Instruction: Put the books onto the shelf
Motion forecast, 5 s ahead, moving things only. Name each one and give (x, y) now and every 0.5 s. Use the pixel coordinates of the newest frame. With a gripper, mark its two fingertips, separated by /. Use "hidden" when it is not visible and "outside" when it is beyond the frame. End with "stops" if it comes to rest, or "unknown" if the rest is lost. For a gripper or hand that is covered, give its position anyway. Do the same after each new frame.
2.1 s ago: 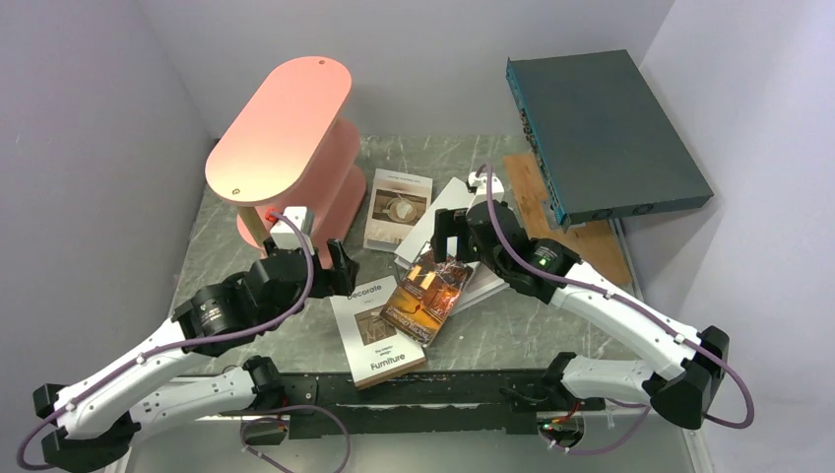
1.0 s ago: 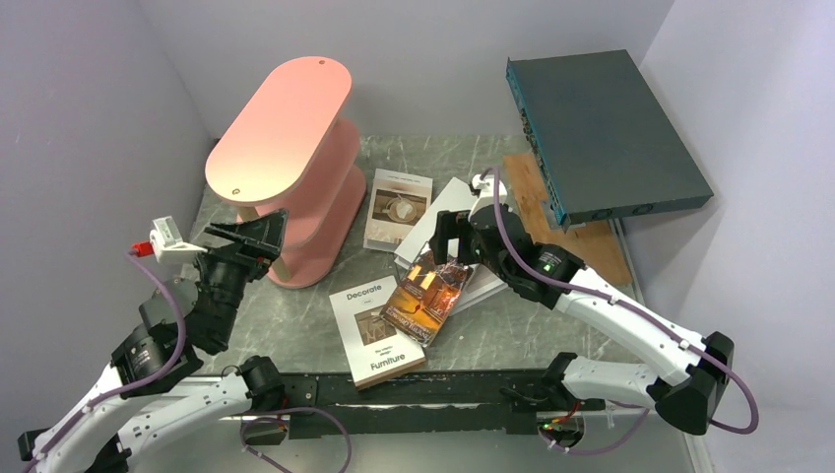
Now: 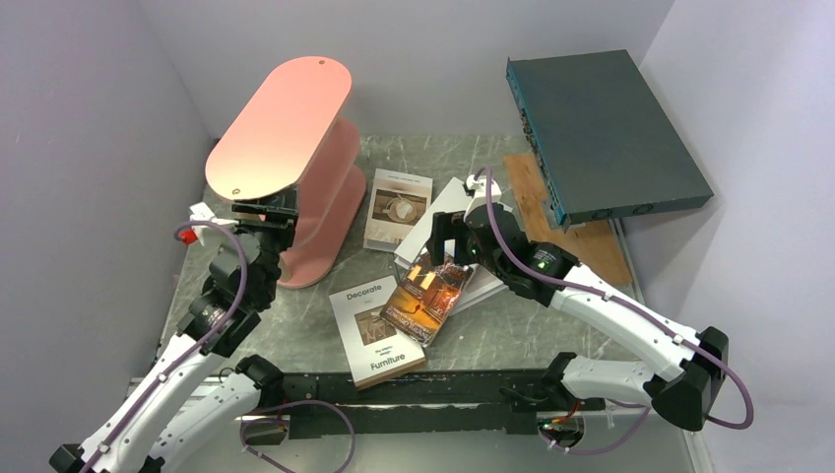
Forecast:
pink three-tier shelf: (290, 170) (286, 170) (282, 170) (282, 170) (282, 170) (279, 172) (272, 179) (266, 185) (265, 185) stops
robot's left gripper: (288, 205)/(292, 185) (270, 198)/(270, 197) (224, 216)/(229, 193) (282, 215)/(289, 182) (281, 201)/(280, 173) (271, 193)/(267, 174) (260, 194)/(258, 188) (245, 204)/(243, 196) (258, 219)/(262, 186) (310, 189)/(314, 158) (333, 197)/(344, 169)
robot's right gripper: (429, 243)/(468, 236) (425, 245)/(464, 237) (422, 245)/(461, 237) (422, 245)/(461, 237) (422, 245)/(461, 238) (422, 246)/(461, 238) (423, 245)/(462, 238) (454, 263)/(486, 268) (447, 275)/(476, 285) (446, 266)/(474, 276) (447, 267)/(476, 277)

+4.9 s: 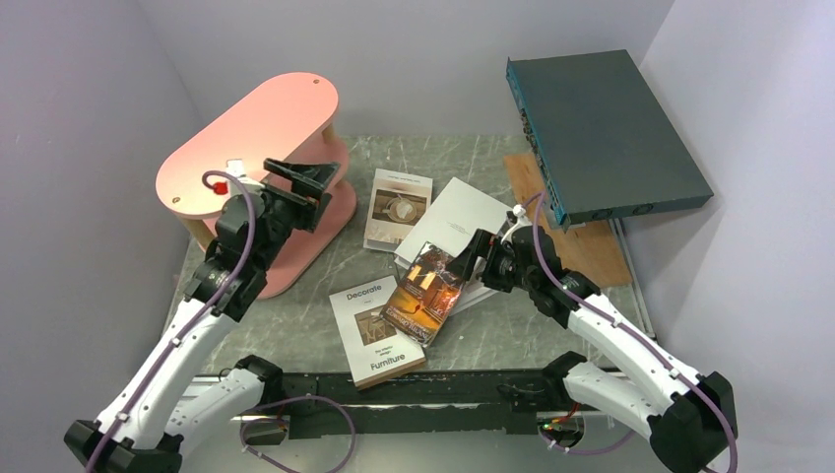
dark orange paperback book: (427, 294) (427, 294) (425, 294) (422, 274) (419, 255) (416, 239) (412, 246) (408, 252) (406, 253) (394, 233) (365, 178)
robot's left gripper: (327, 195)/(336, 165) (358, 213)/(386, 208) (324, 197)/(358, 194) (312, 191)/(352, 191) (315, 183)/(352, 191) (345, 202)/(374, 214) (378, 204)/(396, 218) (395, 211)/(396, 211) (390, 215)/(402, 227) (392, 214)/(394, 215) (320, 156)/(323, 155)
robot's right gripper: (448, 266)/(477, 275) (433, 293)/(459, 303) (426, 290)/(444, 300) (436, 287)/(439, 288) (441, 232)/(444, 231) (430, 237)/(431, 235) (423, 249)/(423, 247) (422, 250)/(422, 249) (421, 249)/(421, 247) (418, 248)/(427, 235) (425, 213)/(435, 213)

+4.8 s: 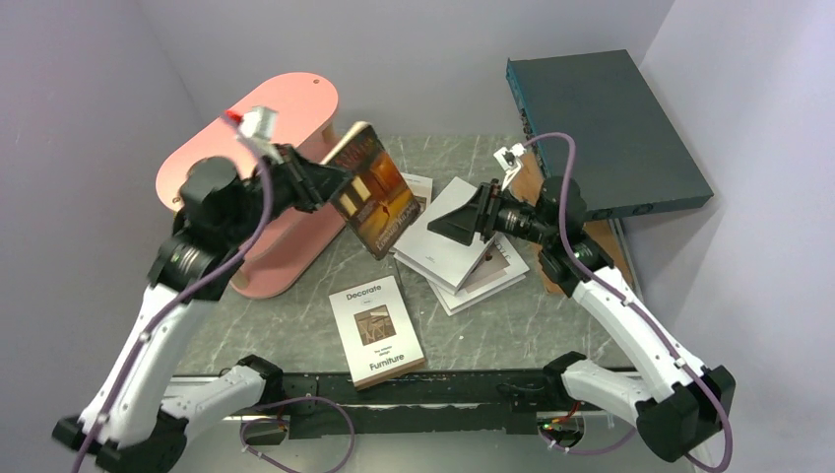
dark orange paperback book: (369, 189) (356, 152) (357, 155) (357, 158) (356, 180) (357, 184) (317, 166) (274, 146) (239, 130) stops
robot's left gripper: (345, 171)/(348, 172) (320, 144)/(322, 143) (322, 146)/(324, 145) (309, 154)/(330, 141) (276, 146)/(310, 143) (321, 171)/(331, 170) (284, 157)/(285, 156) (215, 131)/(216, 130) (208, 136)/(209, 132) (176, 149)/(200, 116) (163, 130)/(198, 108)
robot's right gripper: (429, 223)/(443, 217) (409, 198)/(409, 200) (391, 192)/(387, 194) (391, 190)/(390, 190) (402, 196)/(402, 195) (404, 197)/(403, 196) (408, 181)/(413, 177) (417, 184)/(429, 178) (416, 189)/(429, 184) stops

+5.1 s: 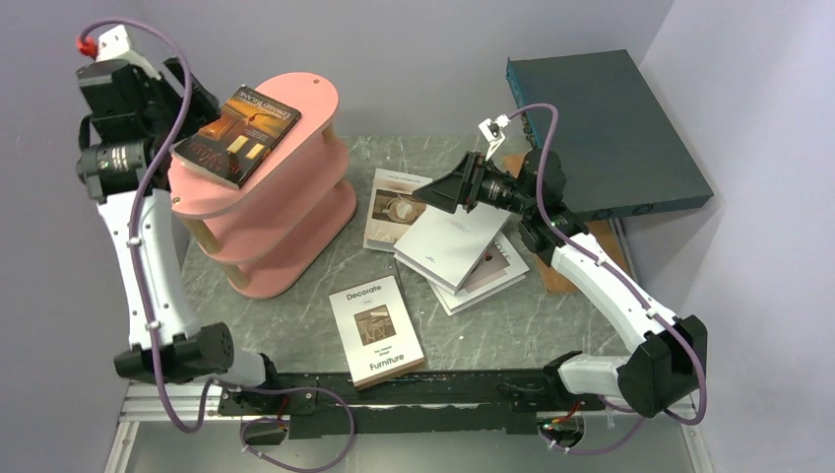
robot's left gripper: (175, 119)/(212, 101) (180, 85)/(216, 71) (225, 105)/(253, 93) (234, 103)/(261, 92) (246, 98)/(271, 90) (255, 100)/(282, 90) (178, 88)/(219, 73) (287, 140)/(321, 142) (298, 166)/(332, 168) (281, 171)/(318, 173) (273, 172)/(310, 175)
robot's right gripper: (413, 193)/(425, 189) (403, 204)/(415, 199) (402, 209)/(415, 204) (402, 211)/(414, 208) (401, 214)/(414, 211) (401, 215)/(413, 212) (398, 216)/(410, 213) stops

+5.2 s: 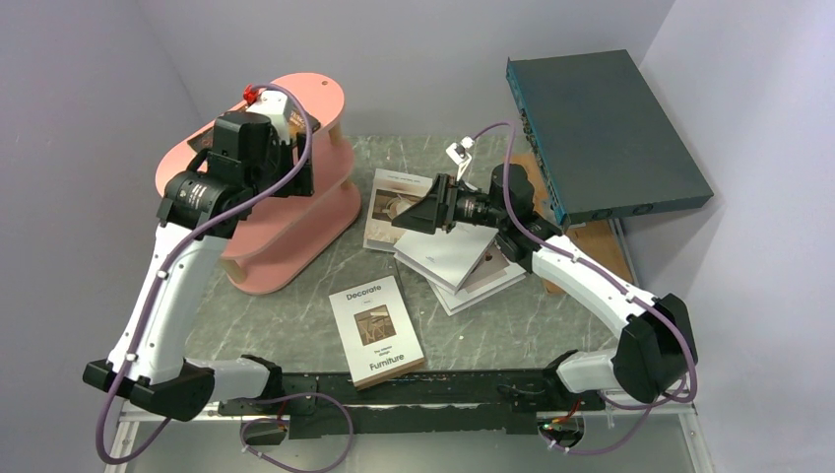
thick plain white book: (454, 234) (454, 234) (454, 234) (455, 233) (455, 233) (453, 232) (448, 231) (443, 231) (411, 216) (379, 207) (348, 202)
robot's left gripper: (272, 174)/(309, 176) (334, 199)/(366, 207) (384, 223)/(416, 225) (398, 212)/(428, 212) (412, 222)/(439, 222) (414, 229)/(440, 228) (406, 223)/(435, 227) (368, 161)/(403, 174) (307, 169)/(351, 176) (265, 173)/(310, 174) (251, 177)/(296, 176)
robot's right gripper: (393, 220)/(404, 217) (427, 230)/(459, 237) (468, 262)/(497, 281) (460, 254)/(481, 275) (456, 249)/(471, 272) (456, 252)/(462, 267) (455, 248)/(458, 258) (451, 252)/(455, 262) (424, 243)/(430, 251) (385, 216)/(390, 224) (364, 217)/(368, 224)

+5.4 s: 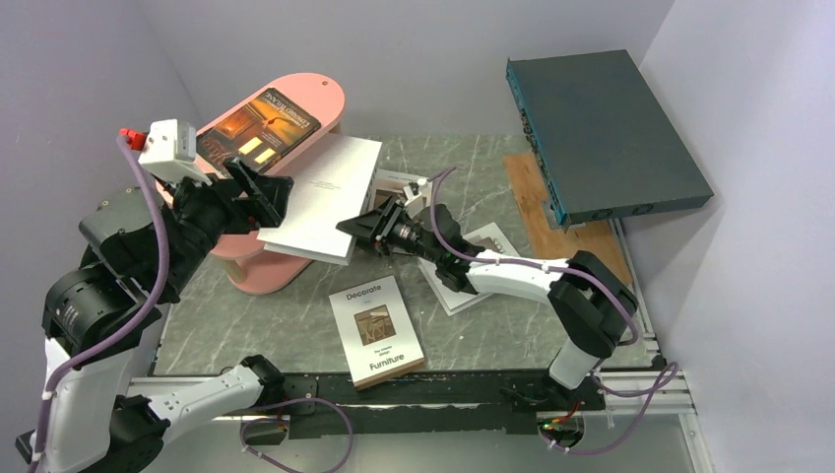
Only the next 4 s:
thick plain white book: (321, 197) (314, 191) (303, 185) (298, 188) (298, 191) (297, 191) (292, 190) (285, 187) (284, 186)
robot's left gripper: (245, 181)/(290, 178) (232, 188)/(277, 184) (218, 193)/(264, 189) (221, 194)/(267, 189) (245, 190)/(291, 186) (245, 188)/(290, 184) (243, 187)/(288, 183) stops
robot's right gripper: (339, 224)/(343, 232) (323, 211)/(329, 220) (295, 202)/(307, 219) (294, 221)/(316, 239) (339, 222)/(351, 224) (329, 224)/(329, 224) (305, 236)/(305, 236) (285, 246)/(286, 246) (308, 250)/(309, 250)

